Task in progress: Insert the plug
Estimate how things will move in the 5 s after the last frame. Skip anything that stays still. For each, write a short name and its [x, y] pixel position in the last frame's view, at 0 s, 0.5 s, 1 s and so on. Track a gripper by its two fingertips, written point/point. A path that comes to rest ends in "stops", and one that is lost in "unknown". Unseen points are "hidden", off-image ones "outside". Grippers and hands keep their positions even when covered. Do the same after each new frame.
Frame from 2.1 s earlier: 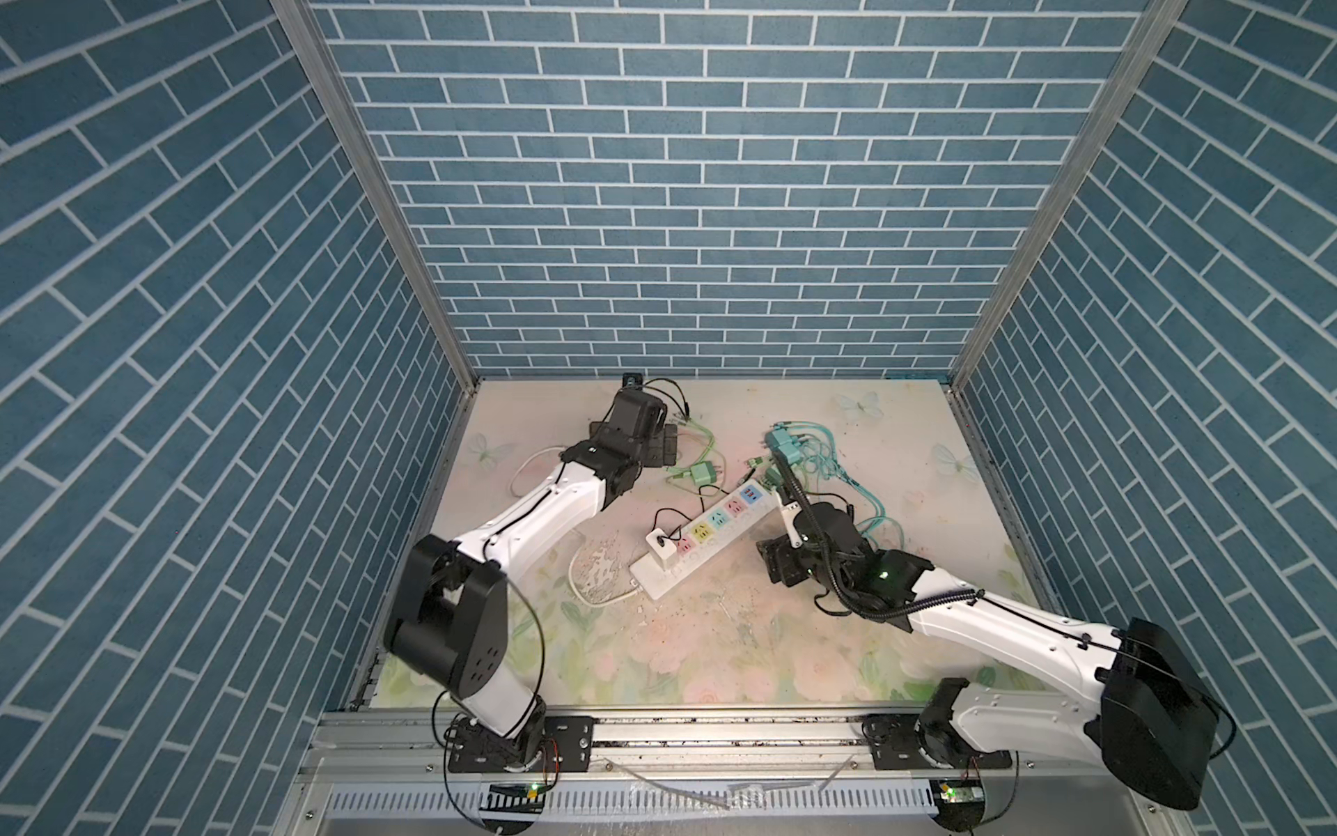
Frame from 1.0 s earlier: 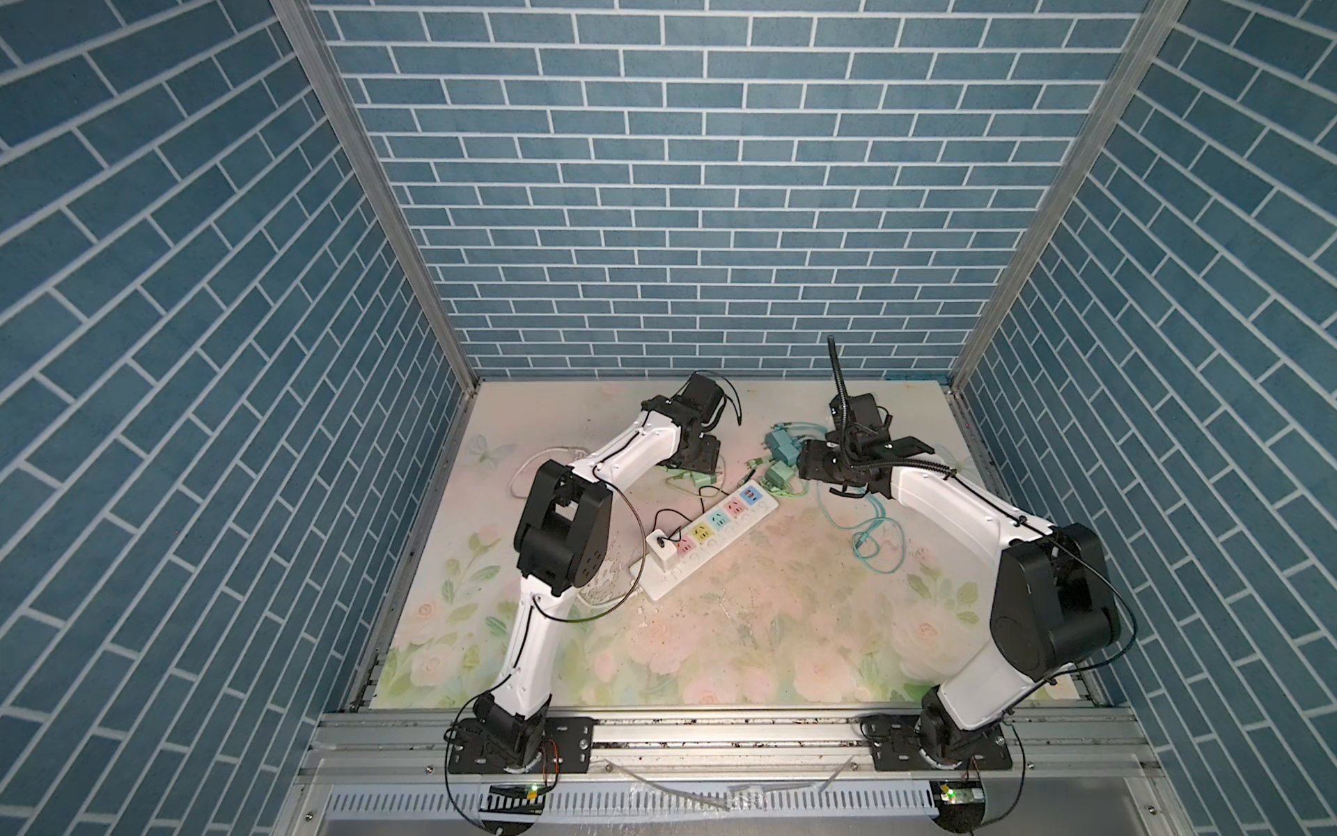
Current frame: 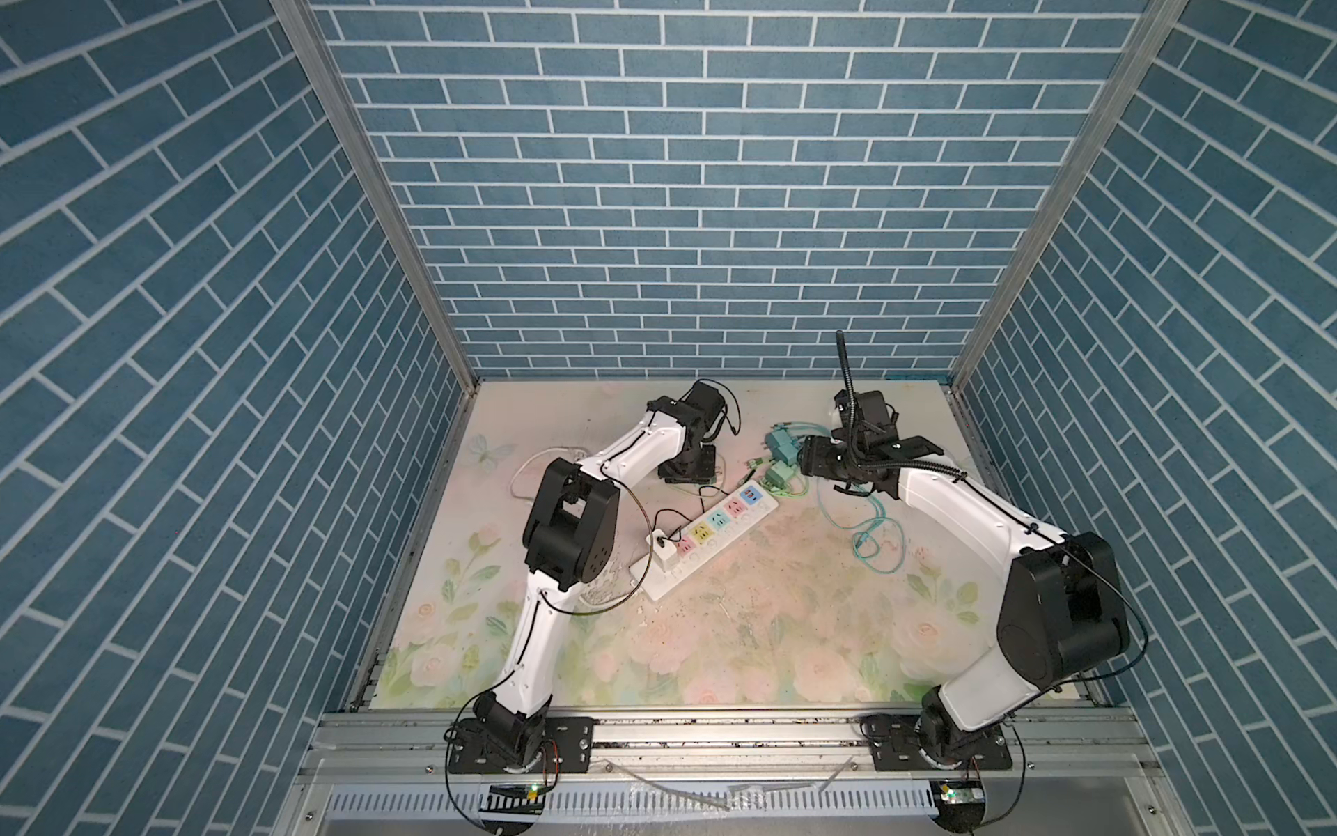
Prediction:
green plug: [702, 474] [698, 470] [692, 463] [686, 456] stops
robot's left gripper: [682, 479]/[701, 480] [679, 490]/[697, 491] [658, 472]/[675, 472] [648, 452]/[670, 453] [663, 442]/[690, 452] [679, 434]/[703, 449] [678, 439]/[700, 455] [678, 446]/[699, 462] stops

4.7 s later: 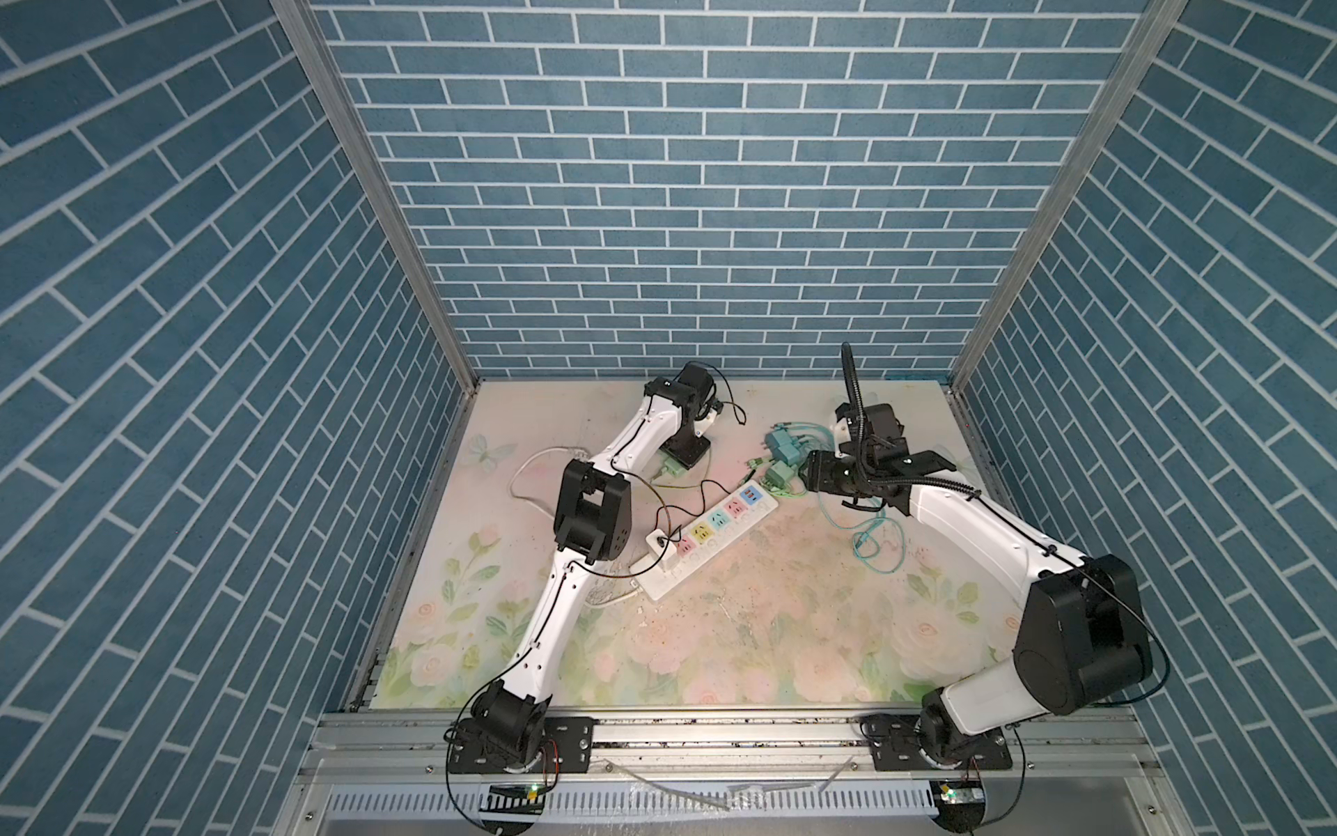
green plug: [679, 462] [684, 446] [690, 441] [696, 446] [700, 444] [702, 445] [702, 447] [702, 447] [702, 448] [707, 449] [723, 445]
robot's left gripper: [677, 453]/[692, 465] [683, 443]/[700, 450] [686, 423]/[707, 421] [690, 436]/[710, 431] [695, 435]/[714, 428] [696, 431]/[715, 424] [695, 435]/[714, 428] [695, 433]/[714, 426] [694, 431]/[713, 423] [678, 430]/[704, 419] [627, 421]/[658, 411]
robot's right gripper: [802, 471]/[830, 475] [803, 473]/[832, 477] [769, 472]/[792, 478] [716, 465]/[738, 468] [694, 444]/[715, 446] [696, 445]/[717, 447] [693, 443]/[712, 445] [692, 440]/[707, 441] [695, 438]/[706, 440] [694, 454]/[704, 456] [714, 449]/[724, 448]

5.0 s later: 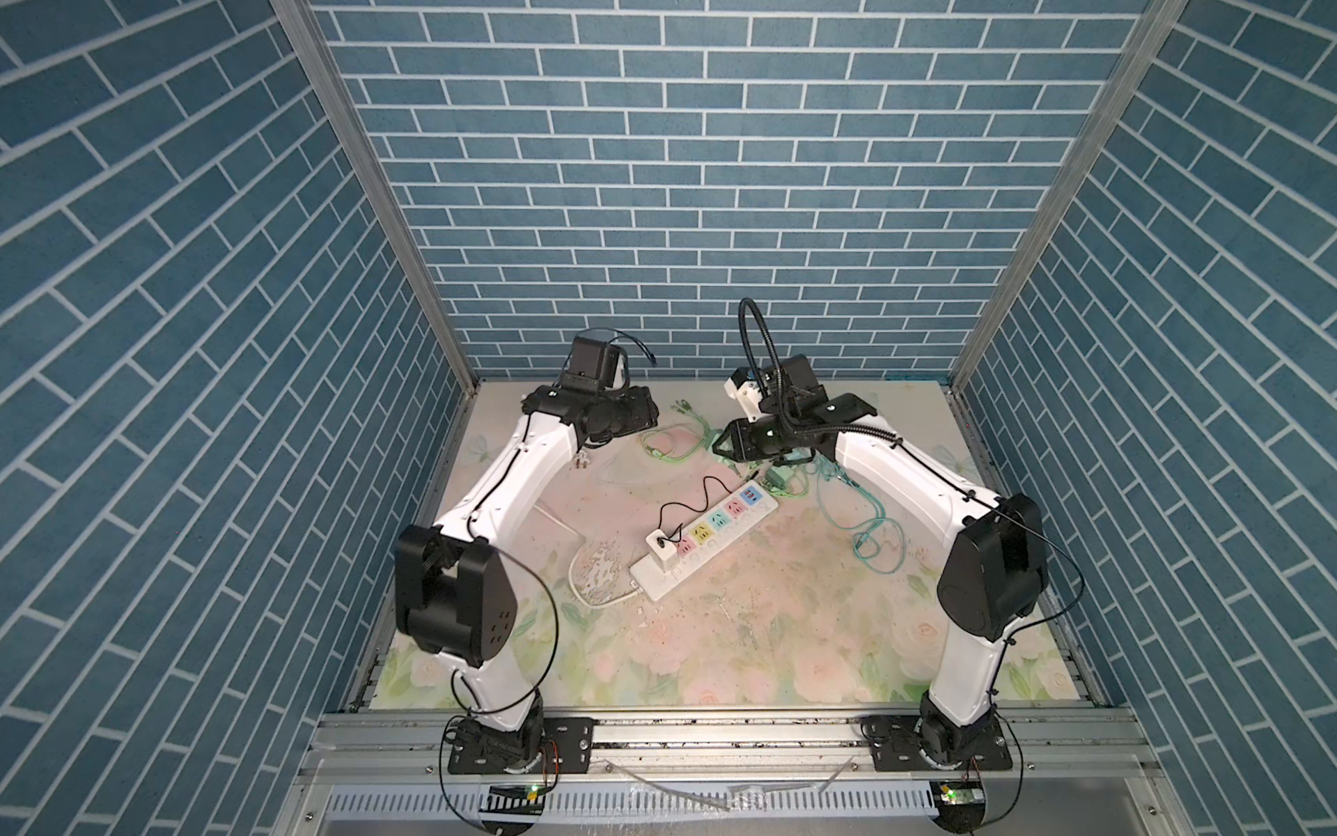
green plug: [723, 445] [746, 529] [729, 541] [737, 543] [771, 545] [759, 548] [750, 548] hidden hidden hidden hidden
robot's left gripper: [626, 421]/[658, 411] [587, 473]/[623, 467] [585, 488]/[620, 482] [599, 506]/[633, 505] [660, 523]/[689, 536] [683, 533]/[709, 557] [708, 540]/[730, 576] [723, 541]/[739, 579] [730, 526]/[746, 564] stops
robot's right gripper: [714, 449]/[724, 448] [740, 529]/[751, 524] [724, 546]/[734, 539] [734, 549]/[743, 540] [766, 551]/[775, 543] [752, 552]/[762, 546] [745, 548]/[755, 544] [735, 546]/[745, 542] stops

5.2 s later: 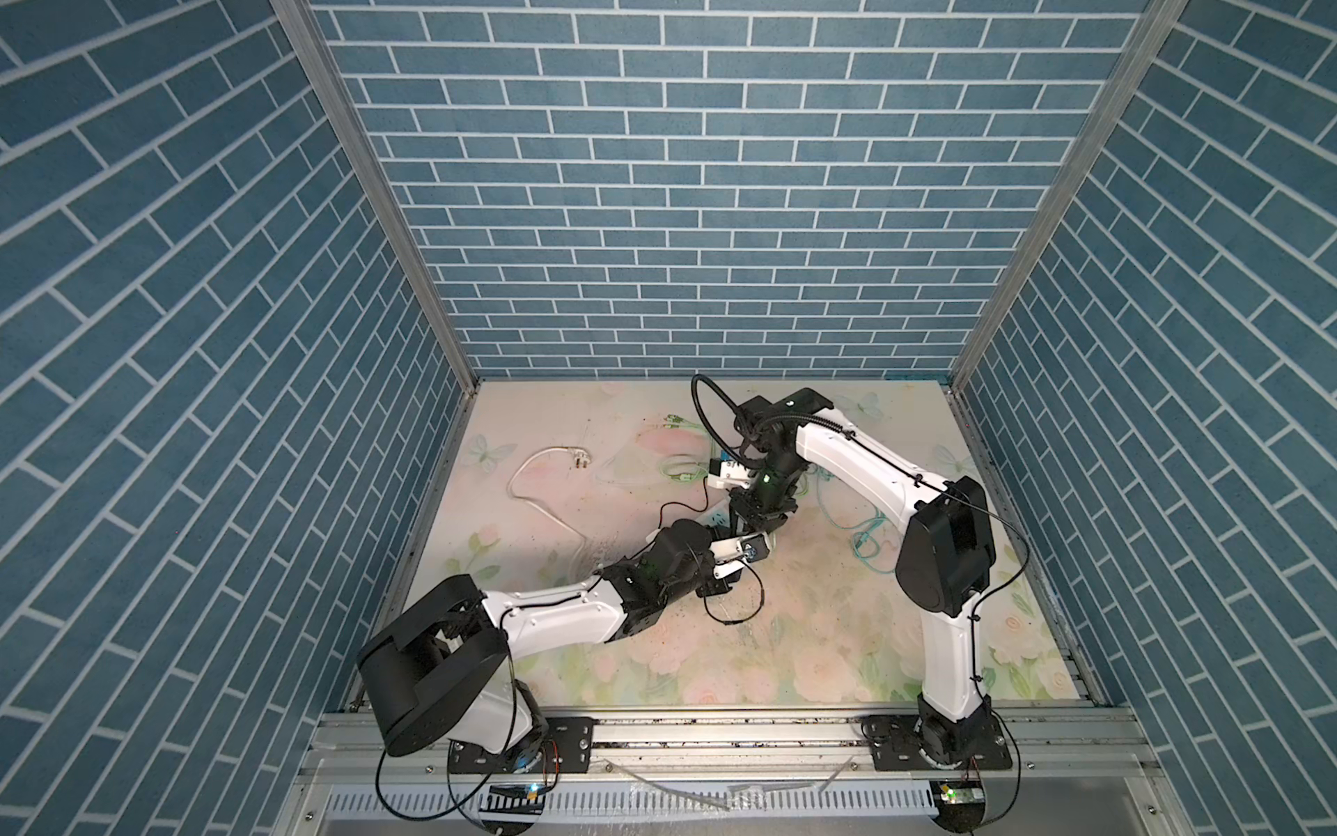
robot's left gripper: [735, 530]/[744, 555] [735, 527]/[745, 552] [727, 520]/[740, 543] [720, 513]/[734, 535] [727, 497]/[743, 518] [728, 495]/[744, 516] [726, 491]/[743, 510] [728, 488]/[745, 508] [730, 489]/[747, 508] [729, 490]/[746, 510] [714, 478]/[745, 511]
robot's right gripper: [733, 549]/[743, 546] [732, 538]/[748, 534] [741, 509]/[763, 505] [783, 488]/[807, 487] [747, 508]/[770, 504] [737, 497]/[757, 494] [738, 496]/[755, 492] [733, 504]/[750, 500] [728, 498]/[743, 495] stops

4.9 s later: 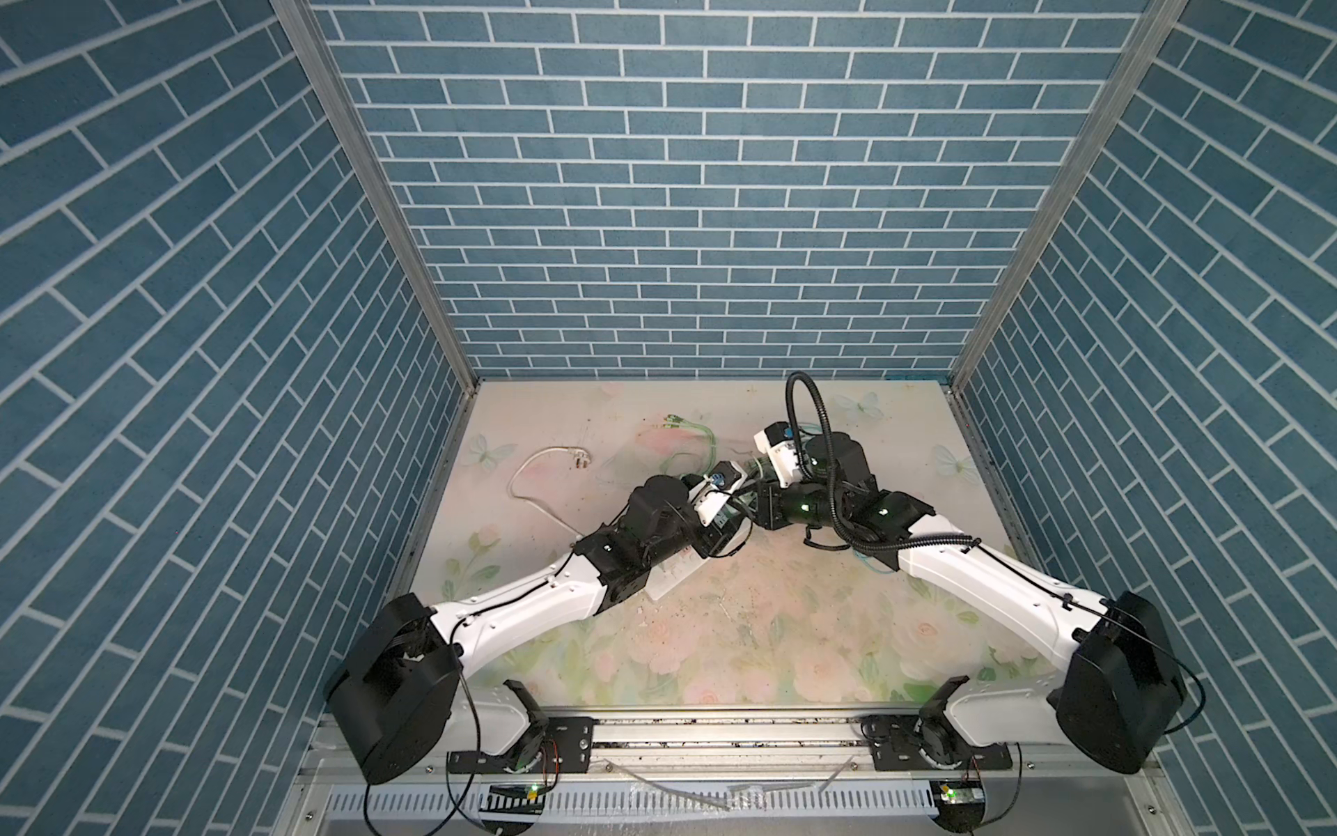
green plug: [748, 502] [721, 479] [716, 503] [710, 527] [714, 531] [721, 521] [721, 518] [722, 516] [723, 512] [725, 509] [715, 501]
robot's left gripper: [720, 483]/[747, 512] [650, 460]/[699, 495] [611, 476]/[666, 497] [593, 481]/[650, 494] [593, 554]/[645, 551] [565, 614]/[615, 596] [552, 607]/[587, 586] [565, 579]/[580, 570] [608, 502]/[611, 502] [653, 447]/[656, 448] [636, 454]/[660, 458]
robot's right gripper: [728, 498]/[737, 496] [714, 477]/[724, 475] [705, 497]/[714, 493] [699, 528]/[707, 523] [710, 535]/[718, 529] [712, 522]/[720, 517] [713, 523]/[720, 517] [711, 517]/[718, 512] [718, 518]/[725, 512] [719, 510]/[726, 503] [707, 504]/[714, 495]

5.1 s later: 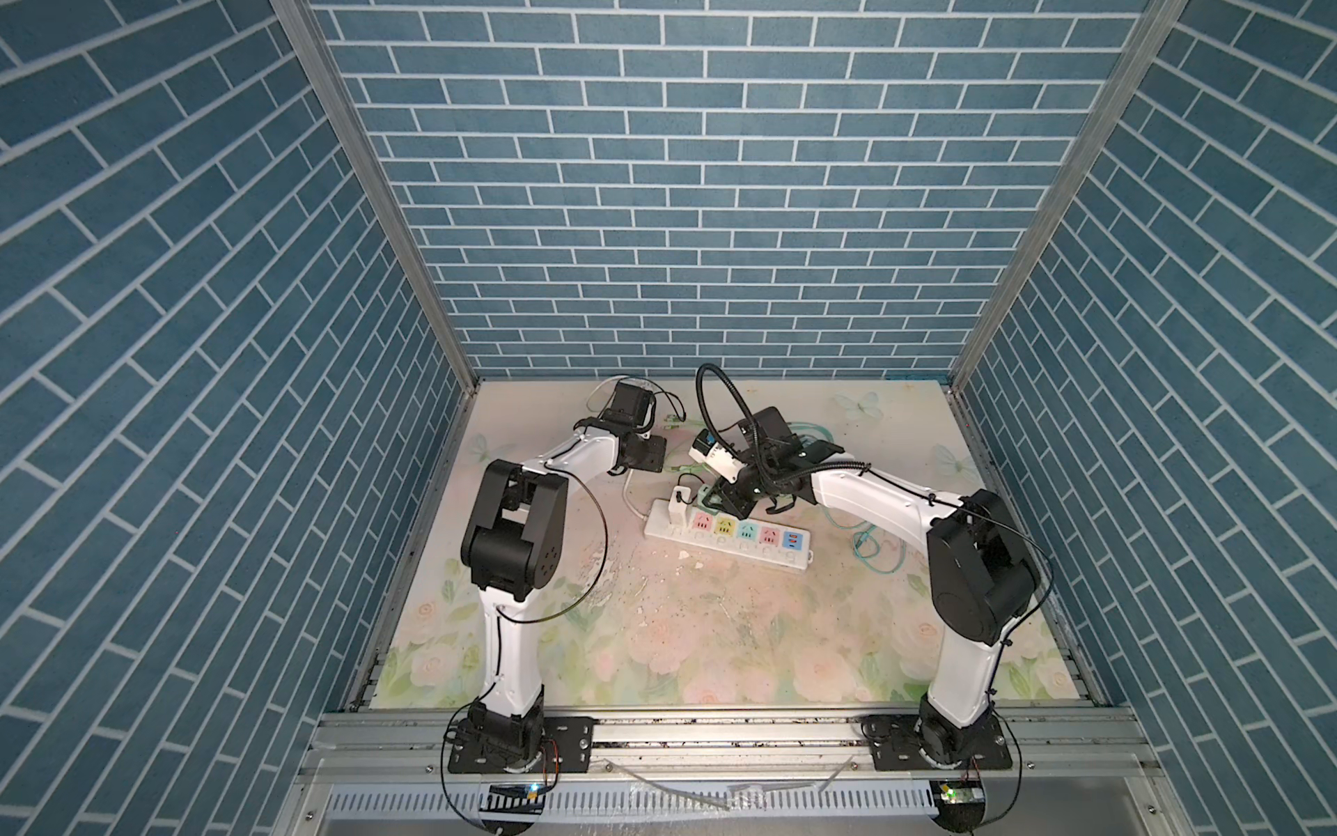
green plug: [712, 500] [710, 500] [707, 508] [705, 512] [702, 512] [702, 512] [704, 512] [702, 514] [690, 516] [670, 518] [629, 520]
white power strip: [727, 535] [727, 535] [727, 535] [727, 535] [727, 535] [727, 535] [727, 535] [727, 535] [716, 536] [697, 539] [658, 541]
robot's left gripper: [634, 453]/[661, 457] [619, 443]/[650, 444] [619, 443]/[651, 444] [618, 444]/[650, 445] [617, 444]/[649, 445] [616, 442]/[647, 443] [613, 440]/[645, 441] [615, 449]/[646, 450] [614, 455]/[645, 457] [595, 448]/[629, 449] [557, 453]/[599, 450]
robot's right gripper: [705, 502]/[712, 493] [699, 504]/[705, 495] [703, 518]/[709, 509] [700, 515]/[706, 506] [698, 518]/[703, 508] [699, 520]/[704, 510] [701, 523]/[706, 513] [699, 524]/[704, 513] [699, 531]/[703, 520] [675, 530]/[679, 519] [630, 534]/[633, 523]

